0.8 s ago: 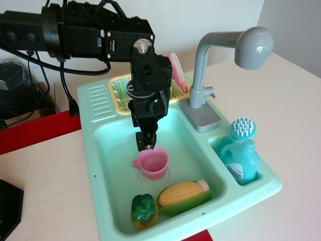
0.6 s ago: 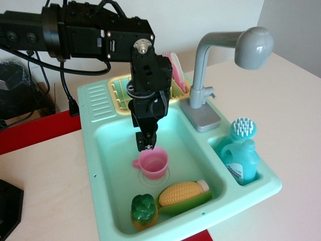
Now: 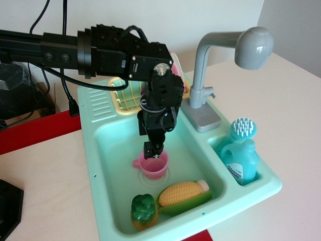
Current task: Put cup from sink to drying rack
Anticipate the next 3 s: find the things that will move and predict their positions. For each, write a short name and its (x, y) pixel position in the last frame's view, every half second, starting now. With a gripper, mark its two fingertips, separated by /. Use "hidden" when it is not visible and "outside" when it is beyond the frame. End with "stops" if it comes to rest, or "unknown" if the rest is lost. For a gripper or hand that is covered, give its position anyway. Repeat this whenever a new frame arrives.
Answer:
pink cup: (152, 162) (152, 162) (148, 163) (141, 164) (142, 129) (142, 92) (134, 86)
black robot gripper: (152, 159)/(149, 145) (154, 165)/(151, 149) (150, 171)/(147, 154) (144, 174)/(142, 159) (145, 135)/(142, 125) (145, 94)/(141, 88) (138, 88)/(135, 83)

